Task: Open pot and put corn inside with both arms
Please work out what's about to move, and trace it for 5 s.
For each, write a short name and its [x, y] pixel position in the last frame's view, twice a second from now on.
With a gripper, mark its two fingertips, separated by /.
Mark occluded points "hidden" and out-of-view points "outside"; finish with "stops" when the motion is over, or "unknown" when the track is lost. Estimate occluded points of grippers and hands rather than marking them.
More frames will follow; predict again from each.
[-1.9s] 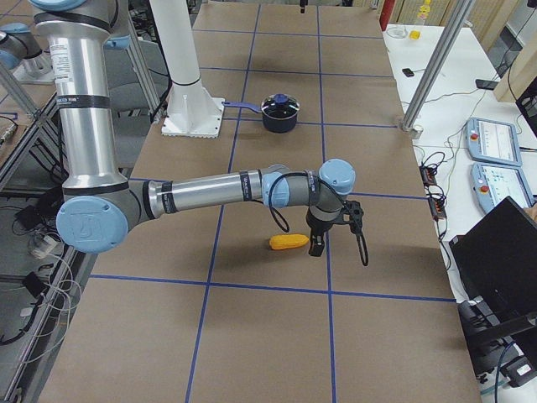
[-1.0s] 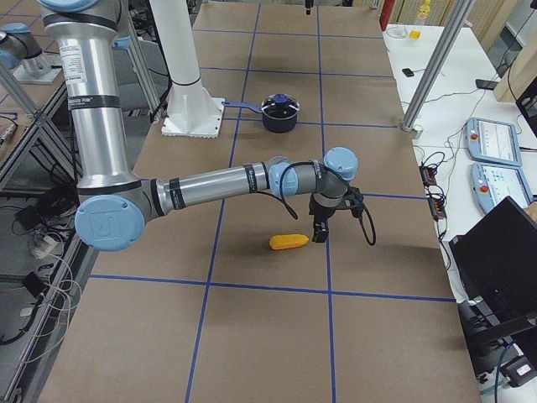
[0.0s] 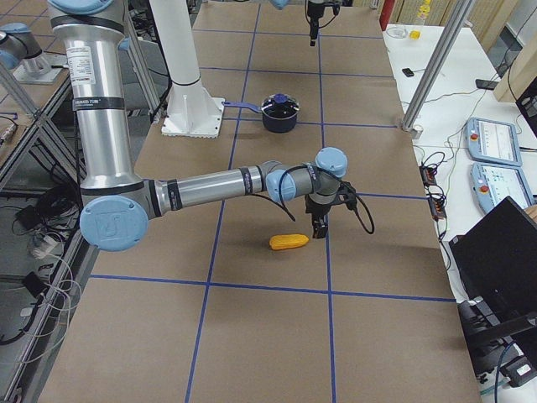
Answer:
yellow corn cob: [289, 242] [289, 242] [289, 242] [289, 242] [289, 242] [289, 240] [290, 238] [292, 234] [299, 219] [304, 209] [305, 206]
robot's left gripper: [312, 38]/[312, 46] [303, 58]/[304, 68] [297, 68]/[297, 79] [296, 70]/[296, 81] [296, 71]/[296, 81] [296, 71]/[296, 81] [296, 71]/[296, 82] [296, 71]/[296, 82] [288, 79]/[288, 91] [281, 87]/[280, 99] [281, 95]/[279, 107]
robot's right gripper: [309, 213]/[315, 236] [304, 217]/[312, 238] [295, 219]/[303, 239] [287, 226]/[296, 246] [283, 227]/[292, 247] [282, 231]/[290, 249] [281, 236]/[287, 249] [286, 232]/[290, 240] [295, 217]/[299, 225] [298, 207]/[302, 215] [300, 204]/[304, 212]

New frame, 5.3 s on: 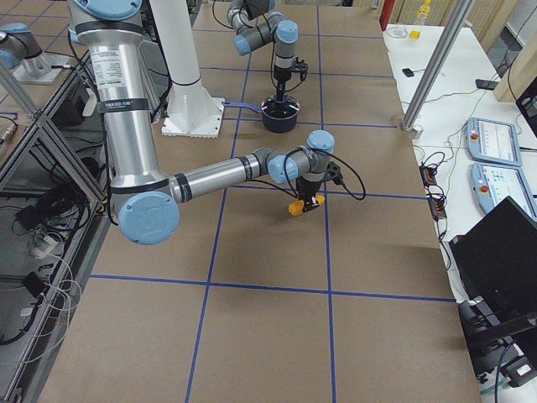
yellow corn cob: [306, 205] [305, 180] [303, 156] [298, 134] [290, 113] [286, 111] [283, 112] stops
glass lid with blue knob: [280, 104] [285, 96] [289, 89] [295, 76] [303, 58] [305, 54] [306, 53] [307, 52] [303, 57] [300, 60] [300, 60]
robot's left gripper: [281, 96]/[279, 107] [281, 97]/[279, 105] [287, 88]/[286, 96] [297, 73]/[295, 80] [303, 61]/[302, 68] [308, 53]/[306, 59] [310, 49]/[308, 55] [309, 45]/[306, 50] [306, 46]/[302, 51] stops
robot's right gripper: [301, 203]/[305, 211] [304, 194]/[308, 202] [302, 158]/[306, 165] [293, 129]/[296, 136] [285, 111]/[287, 118] [283, 100]/[283, 107] [272, 103]/[272, 109] [273, 94]/[274, 109] [280, 88]/[282, 104] [284, 87]/[286, 104] [287, 89]/[289, 105]

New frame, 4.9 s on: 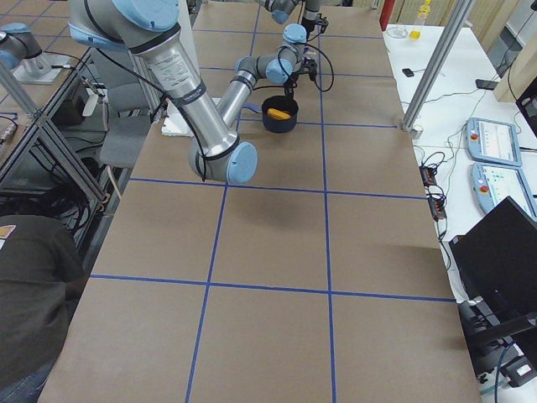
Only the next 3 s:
robot's left gripper: [303, 49]/[300, 55] [305, 38]/[302, 46] [306, 11]/[303, 18] [303, 2]/[299, 9] stops
robot's right gripper: [286, 88]/[288, 105] [295, 89]/[297, 106] [312, 100]/[317, 116] [330, 124]/[332, 142] [333, 167]/[338, 188] [314, 216]/[317, 242] [300, 248]/[302, 276]

